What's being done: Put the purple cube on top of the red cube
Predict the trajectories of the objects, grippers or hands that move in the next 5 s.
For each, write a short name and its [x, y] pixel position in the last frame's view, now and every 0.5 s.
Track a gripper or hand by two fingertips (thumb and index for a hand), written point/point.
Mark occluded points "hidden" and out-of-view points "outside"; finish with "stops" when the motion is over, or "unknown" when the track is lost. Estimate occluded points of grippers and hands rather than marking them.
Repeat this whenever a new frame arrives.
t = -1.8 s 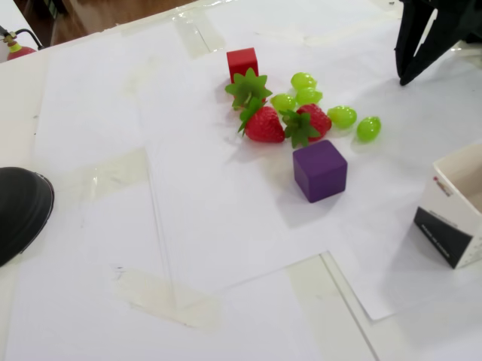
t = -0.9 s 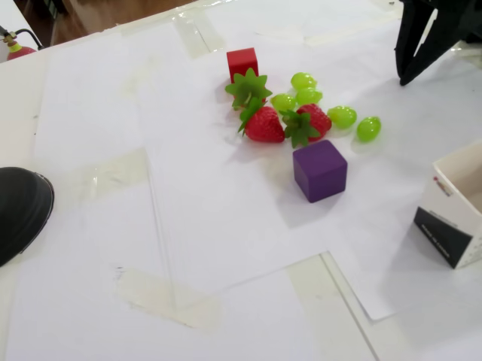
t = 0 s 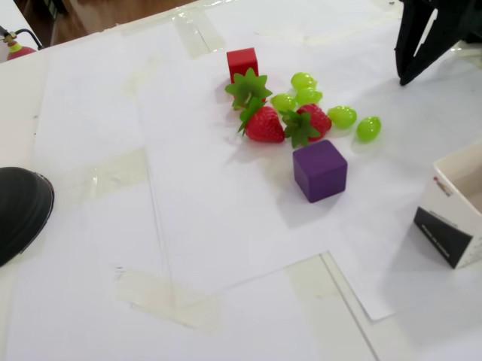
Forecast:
black robot gripper: [400, 78]/[403, 84] [400, 78]/[403, 84] [404, 70]/[407, 76] outside outside outside [358, 86]/[366, 98] [332, 132]/[341, 142] [284, 143]/[325, 177] [291, 138]/[333, 182] [293, 150]/[335, 197]

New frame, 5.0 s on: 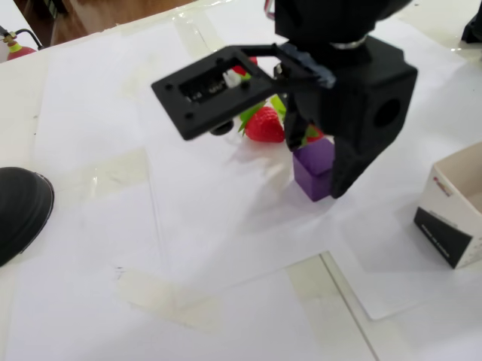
purple cube: [320, 169] [320, 169] [320, 141] [313, 91] [292, 8] hidden [226, 11] [235, 35] [237, 41] stops
black robot gripper: [293, 150]/[335, 197] [310, 153]/[343, 197] [309, 126]/[344, 166] [302, 78]/[338, 112] [282, 0]/[317, 25] outside [222, 7]/[240, 16] [230, 23]/[250, 50] [230, 29]/[251, 60] [222, 25]/[249, 64] [225, 19]/[256, 70]

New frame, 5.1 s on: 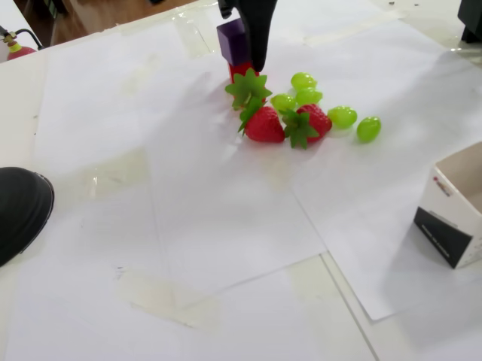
purple cube: [237, 41] [237, 41] [237, 41] [237, 41] [234, 42] [218, 48] [203, 53] [261, 54] [282, 53] stops
red cube: [242, 66] [242, 66] [242, 66] [242, 66] [240, 72] [225, 101] [210, 130] [204, 141] stops
black robot gripper: [226, 18]/[258, 71] [234, 0]/[266, 35] outside outside outside outside outside [374, 0]/[377, 2] [378, 2]/[382, 8] outside outside
human hand: outside outside outside outside outside outside [225, 60]/[170, 62] [288, 58]/[213, 46] outside outside outside

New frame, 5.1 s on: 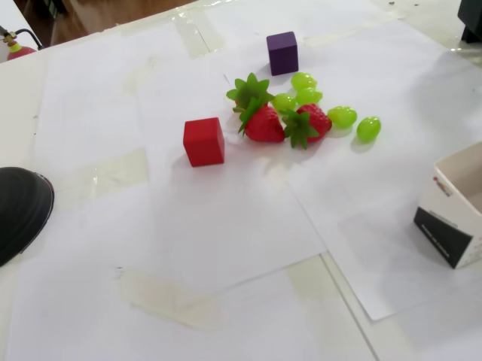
purple cube: [282, 53] [282, 53] [282, 53] [282, 53] [282, 53] [283, 54] [276, 52] [237, 39] [198, 25] [196, 63] [196, 97]
black robot gripper: outside [282, 0]/[293, 6] [274, 5]/[291, 30] [271, 24]/[288, 55] [273, 38]/[288, 71] [278, 41]/[291, 73] [272, 40]/[283, 72] [234, 26]/[247, 63] [196, 11]/[210, 54] [190, 49]/[211, 90] [188, 81]/[212, 122]

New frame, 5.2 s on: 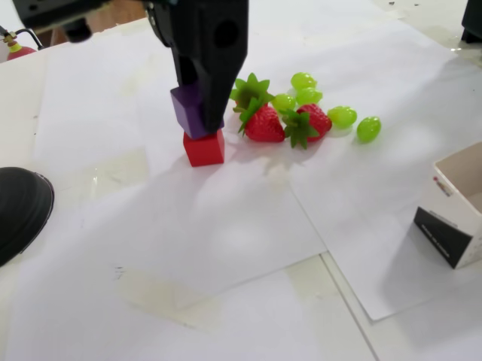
purple cube: [197, 110] [195, 116] [188, 116] stops
black robot gripper: [188, 92]/[212, 134] [186, 100]/[210, 139] [180, 98]/[203, 137] [165, 86]/[206, 143] [149, 55]/[196, 112] [133, 20]/[182, 73] outside outside [366, 72]/[369, 79] [379, 83]/[382, 90] [385, 81]/[389, 88]

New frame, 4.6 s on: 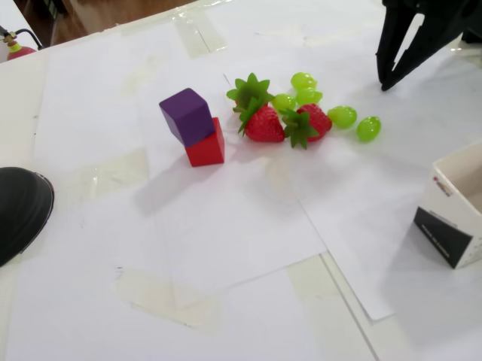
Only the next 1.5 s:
black robot gripper: [380, 83]/[384, 90] [387, 81]/[390, 88] [393, 78]/[396, 85] [397, 77]/[400, 83]

